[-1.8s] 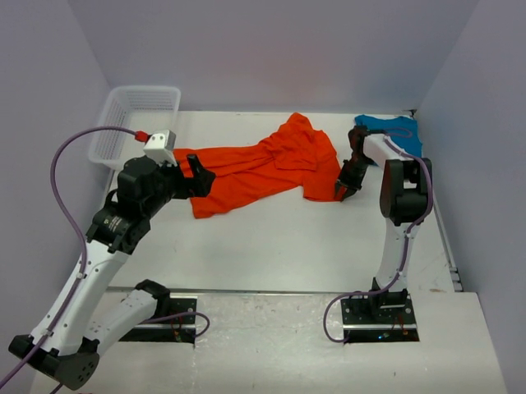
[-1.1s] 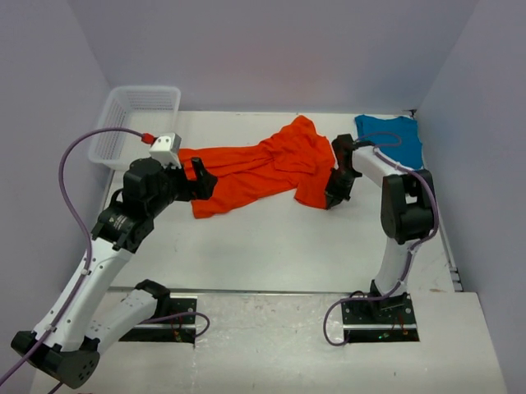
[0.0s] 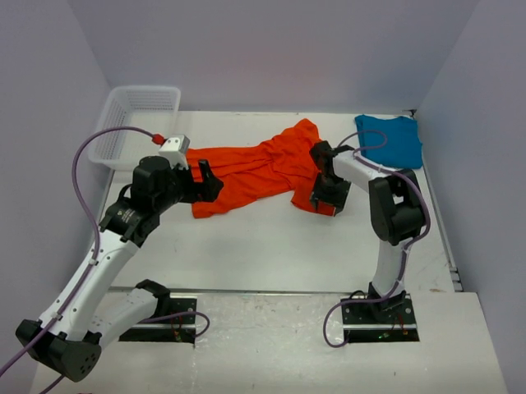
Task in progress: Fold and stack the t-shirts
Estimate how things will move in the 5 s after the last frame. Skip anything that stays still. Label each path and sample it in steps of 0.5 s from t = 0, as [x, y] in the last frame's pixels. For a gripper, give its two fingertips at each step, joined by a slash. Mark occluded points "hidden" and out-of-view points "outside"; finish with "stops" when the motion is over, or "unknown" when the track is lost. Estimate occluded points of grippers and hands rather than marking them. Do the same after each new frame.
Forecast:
robot's left gripper: [195, 182]/[222, 183] [191, 175]/[219, 177] [190, 177]/[218, 179] [189, 190]/[218, 190] [179, 224]/[205, 217] [184, 217]/[205, 210] [183, 210]/[201, 203] [185, 210]/[201, 204] [190, 211]/[201, 207] [190, 206]/[198, 203] [193, 209]/[193, 209]
robot's right gripper: [318, 210]/[334, 215] [320, 209]/[334, 214] [318, 214]/[321, 216] [316, 217]/[316, 217] [314, 211]/[314, 211] stops

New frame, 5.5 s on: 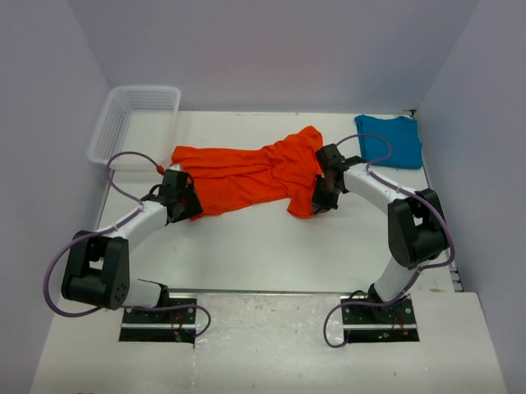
orange t-shirt: [259, 174] [259, 174] [261, 175] [268, 184] [267, 175] [263, 161] [285, 196] [304, 217] [290, 211] [267, 190] [272, 168]
robot's left gripper: [187, 215]/[199, 210] [191, 215]/[197, 213] [192, 210]/[192, 210] [183, 196]/[183, 196] [172, 165]/[172, 165] [147, 125]/[147, 125] [141, 122]/[141, 122] [134, 124]/[134, 124] [192, 127]/[192, 127] [186, 138]/[186, 138] [193, 134]/[193, 134]
robot's right gripper: [313, 213]/[313, 213] [313, 213]/[313, 213] [317, 212]/[317, 212] [365, 167]/[365, 167] [372, 152]/[372, 152] [419, 117]/[419, 117] [445, 131]/[445, 131] [501, 141]/[501, 141] [351, 80]/[351, 80] [322, 106]/[322, 106] [326, 105]/[326, 105]

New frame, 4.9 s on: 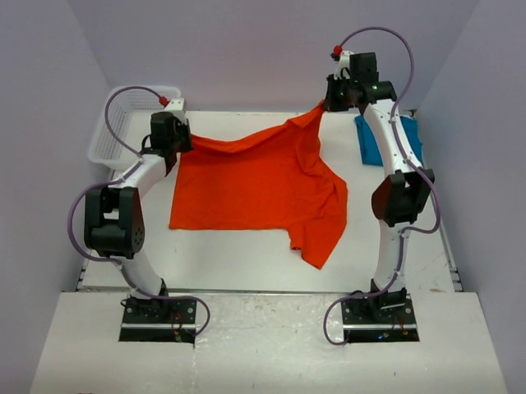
orange t-shirt: [265, 184] [290, 130] [300, 195] [278, 217] [279, 192] [280, 183] [300, 147] [312, 136] [261, 153] [278, 138] [284, 174]
robot's left gripper: [191, 139]/[191, 139] [184, 88]/[184, 88] [140, 99]/[140, 99] [202, 146]/[202, 146] [204, 155]/[204, 155] [200, 143]/[200, 143] [186, 90]/[186, 90] [173, 61]/[173, 61] [187, 73]/[187, 73] [160, 76]/[160, 76] [171, 82]/[171, 82]
robot's right gripper: [323, 107]/[323, 107] [383, 74]/[383, 74] [505, 111]/[505, 111] [335, 108]/[335, 108] [330, 107]/[330, 107] [329, 112]/[329, 112] [381, 70]/[381, 70] [425, 31]/[425, 31] [353, 63]/[353, 63] [408, 72]/[408, 72] [394, 59]/[394, 59]

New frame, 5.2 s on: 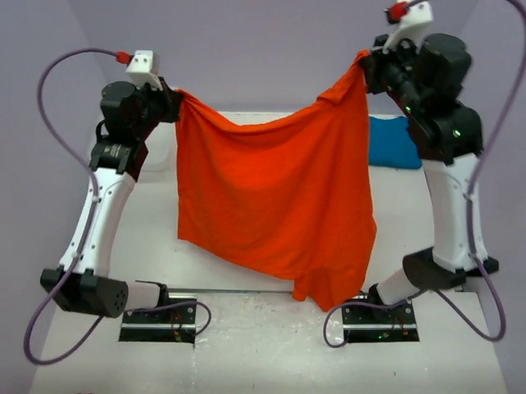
orange t-shirt: [284, 193] [275, 169] stops
robot's left gripper: [182, 95]/[182, 95] [193, 125]/[193, 125] [183, 122]/[206, 122] [183, 122]/[211, 121] [181, 197]/[204, 195] [185, 186]/[208, 183] [186, 182]/[209, 179] [185, 179]/[209, 176] [180, 183]/[204, 179] [172, 201]/[194, 195] [183, 208]/[197, 204]
robot's right gripper: [363, 58]/[363, 58] [326, 91]/[326, 91] [318, 86]/[345, 79] [331, 150]/[357, 154] [329, 211]/[347, 216] [323, 220]/[338, 227] [326, 220]/[340, 231] [328, 225]/[339, 233] [330, 228]/[331, 229] [331, 224]/[331, 224] [331, 221]/[331, 221]

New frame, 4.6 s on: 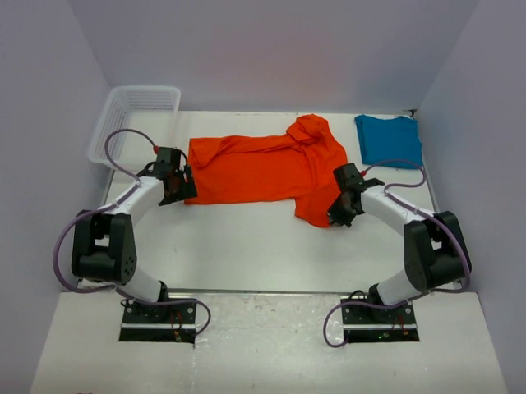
orange t-shirt: [275, 171] [275, 171] [275, 171] [275, 171] [275, 173] [275, 175] [274, 176] [273, 175] [286, 175] [298, 176] [266, 121]
robot's left gripper: [173, 201]/[193, 196] [183, 207]/[197, 203] [186, 199]/[194, 197] [192, 196]/[192, 196] [194, 207]/[194, 207] [192, 202]/[192, 202] [178, 182]/[178, 182] [141, 122]/[141, 122] [129, 116]/[129, 116] [151, 85]/[151, 85] [170, 41]/[170, 41]
robot's right gripper: [331, 223]/[331, 223] [331, 222]/[331, 222] [330, 222]/[330, 222] [330, 221]/[330, 221] [336, 215]/[336, 215] [346, 211]/[346, 211] [363, 182]/[363, 182] [420, 118]/[420, 118] [466, 120]/[466, 120] [431, 77]/[431, 77] [361, 40]/[361, 40]

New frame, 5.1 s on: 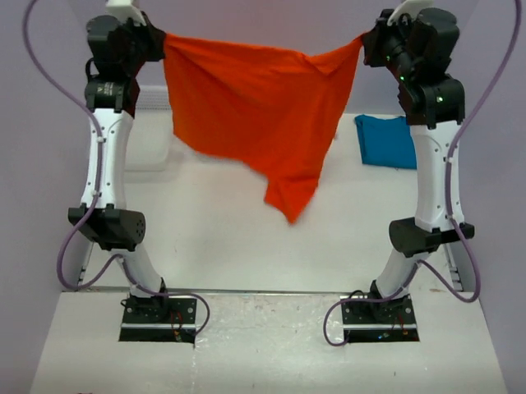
orange t-shirt: [261, 113] [297, 84] [303, 149] [290, 184] [283, 164] [296, 101] [281, 136] [273, 170] [271, 183] stops
robot's left gripper: [164, 33]/[164, 33] [148, 30]/[148, 30] [137, 79]/[137, 79] [127, 65]/[127, 65] [179, 34]/[179, 34] [170, 43]/[170, 43] [195, 164]/[195, 164] [167, 194]/[167, 194] [171, 217]/[171, 217] [175, 211]/[175, 211] [176, 198]/[176, 198]
robot's right gripper: [366, 34]/[366, 34] [409, 17]/[409, 17] [461, 73]/[461, 73] outside [348, 31]/[348, 31] [373, 19]/[373, 19] [324, 163]/[324, 163] [349, 201]/[349, 201] [348, 226]/[348, 226] [336, 213]/[336, 213] [339, 199]/[339, 199]

